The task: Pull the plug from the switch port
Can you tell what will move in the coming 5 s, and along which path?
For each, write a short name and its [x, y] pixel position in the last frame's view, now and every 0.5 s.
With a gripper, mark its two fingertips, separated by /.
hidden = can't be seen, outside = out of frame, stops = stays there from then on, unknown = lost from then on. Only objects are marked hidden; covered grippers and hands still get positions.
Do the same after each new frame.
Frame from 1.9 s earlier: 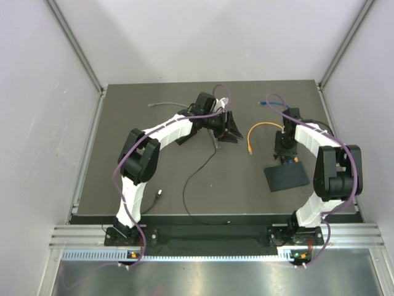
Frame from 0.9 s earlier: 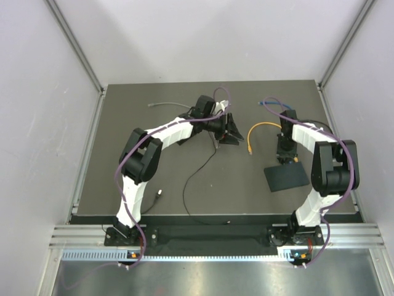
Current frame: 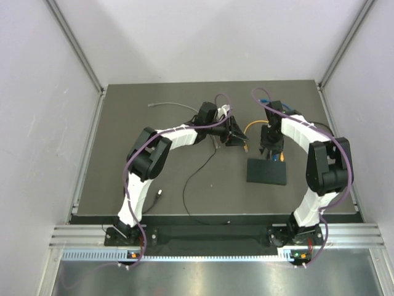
black network switch: [267, 171] [267, 173] [273, 178] [280, 186] [279, 185] [277, 181] [271, 177] stops
blue ethernet cable: [281, 122] [282, 123] [285, 127] [287, 133] [287, 132] [278, 127] [258, 122] [261, 126] stops
yellow ethernet cable: [265, 134] [265, 135] [268, 138] [272, 142] [272, 142] [267, 139] [256, 136] [259, 137] stops
robot's left gripper: [245, 144]/[249, 140] [236, 136]/[240, 132] [235, 137]/[239, 133] [238, 140]/[242, 136] [240, 142]/[244, 138] [240, 143]/[244, 139] [249, 150]/[253, 145] [262, 153]/[267, 148] [266, 163]/[270, 159] [267, 164]/[272, 160] [270, 165]/[274, 162]
robot's right gripper: [262, 153]/[271, 154] [243, 152]/[251, 153] [251, 167]/[257, 167] [269, 158]/[279, 161] [284, 156]/[292, 159] [283, 152]/[284, 153] [258, 144]/[264, 145] [273, 146]/[283, 149] [288, 166]/[297, 170] [288, 166]/[297, 170] [284, 166]/[292, 170]

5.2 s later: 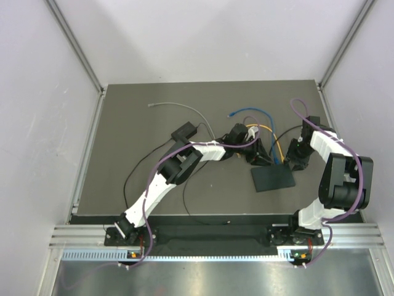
black network switch: [273, 178] [273, 178] [272, 177] [271, 175] [270, 174] [269, 174] [268, 173] [265, 171] [264, 167] stops
blue ethernet cable: [262, 127] [262, 127] [262, 127] [261, 125] [260, 123] [259, 123] [257, 122] [255, 120] [253, 117] stops
yellow ethernet cable: [260, 138] [260, 138] [259, 138] [258, 136] [256, 135] [255, 135] [253, 134] [250, 133] [248, 131] stops
robot's left gripper: [270, 166]/[273, 163] [270, 165]/[271, 165] [270, 165]/[270, 164] [267, 161]/[268, 160] [265, 161]/[266, 160] [263, 160]/[264, 159] [261, 159]/[262, 158] [259, 157]/[260, 156] [257, 153]/[258, 152] stops
robot's right gripper: [284, 166]/[292, 170] [284, 166]/[291, 170] [284, 166]/[291, 169] [279, 154]/[288, 158] [270, 159]/[278, 163] [270, 158]/[278, 162] [270, 158]/[277, 161] [268, 157]/[275, 160] [265, 154]/[273, 157] [263, 151]/[272, 155] [263, 151]/[273, 155]

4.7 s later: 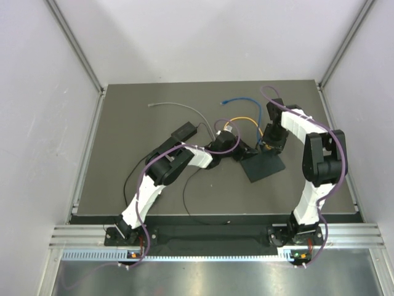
black network switch: [263, 166] [263, 166] [263, 166] [263, 166] [262, 165] [261, 165] [262, 166] [262, 166] [262, 166] [262, 166] [272, 176]
blue ethernet cable: [251, 115] [251, 115] [251, 115] [251, 115] [251, 115] [252, 115] [255, 117] [255, 117] [255, 117] [255, 117] [261, 123]
yellow ethernet cable: [247, 129] [247, 129] [247, 129] [247, 129] [246, 128] [247, 129] [249, 131] [249, 131] [249, 131] [249, 131] [256, 135]
robot's left gripper: [256, 153]/[256, 152] [256, 153]/[256, 152] [256, 153]/[256, 152] [256, 152]/[256, 152] [255, 152]/[256, 152] [252, 151]/[254, 149] [250, 150]/[252, 147] [255, 136]/[259, 130] [256, 150]/[260, 144] [255, 153]/[259, 147] [265, 164]/[270, 158]
robot's right gripper: [263, 152]/[272, 155] [263, 151]/[273, 155] [263, 152]/[273, 154] [264, 152]/[272, 154] [263, 151]/[270, 152] [261, 151]/[269, 153] [258, 151]/[266, 154] [265, 152]/[273, 156] [264, 149]/[270, 154] [266, 151]/[273, 155] [275, 161]/[283, 163]

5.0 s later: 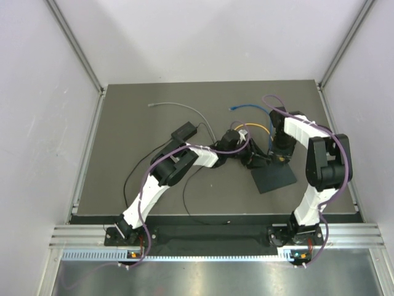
robot's right gripper: [276, 162]/[284, 164] [277, 163]/[285, 165] [285, 161]/[295, 166] [281, 166]/[291, 172] [282, 167]/[291, 172] [283, 166]/[291, 171] stops

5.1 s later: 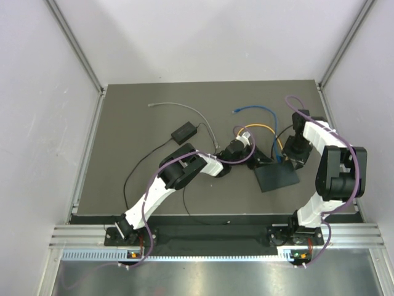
yellow ethernet cable: [260, 136] [258, 137] [256, 138] [255, 138] [251, 137] stops
black ethernet cable: [302, 134] [301, 135] [300, 136] [300, 136] [298, 136] [298, 134] [297, 128] [298, 126] [301, 125] stops
robot's left gripper: [273, 165]/[274, 164] [272, 165]/[273, 164] [270, 167]/[271, 166] [268, 167]/[269, 166] [263, 163]/[264, 163] [263, 161]/[263, 160] [250, 144]/[250, 143] [236, 128]/[236, 127] [242, 138]/[246, 136] [264, 156]/[269, 151] [268, 158]/[272, 155]
robot's right gripper: [283, 165]/[294, 169] [276, 159]/[286, 163] [278, 165]/[285, 167] [277, 165]/[282, 167] [273, 161]/[278, 163] [272, 160]/[278, 161] [271, 160]/[277, 162] [267, 161]/[274, 163] [274, 165]/[282, 168] [281, 164]/[288, 167] [281, 163]/[287, 166]

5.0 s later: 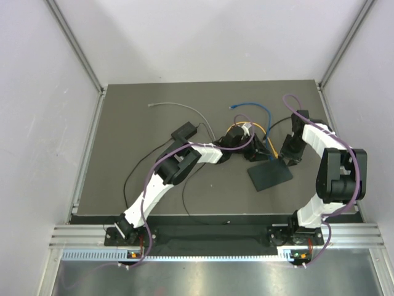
blue ethernet cable: [260, 122] [260, 122] [260, 122] [260, 122] [260, 122] [259, 122] [259, 122] [256, 118] [249, 110] [244, 104] [243, 102]
black ethernet cable: [302, 125] [302, 125] [302, 125] [302, 125] [302, 125] [301, 125] [301, 125] [300, 124] [297, 122] [299, 120] [305, 117]
robot's left gripper: [268, 158]/[272, 155] [271, 160]/[274, 158] [272, 160]/[274, 159] [272, 160]/[273, 159] [273, 160]/[273, 159] [271, 159]/[272, 158] [269, 158]/[270, 158] [269, 157]/[269, 157] [253, 139]/[254, 139] [244, 131]/[246, 130] [229, 126]/[236, 120]
robot's right gripper: [281, 163]/[287, 166] [281, 163]/[287, 166] [281, 163]/[287, 166] [282, 162]/[289, 165] [280, 157]/[289, 162] [276, 158]/[285, 163] stops

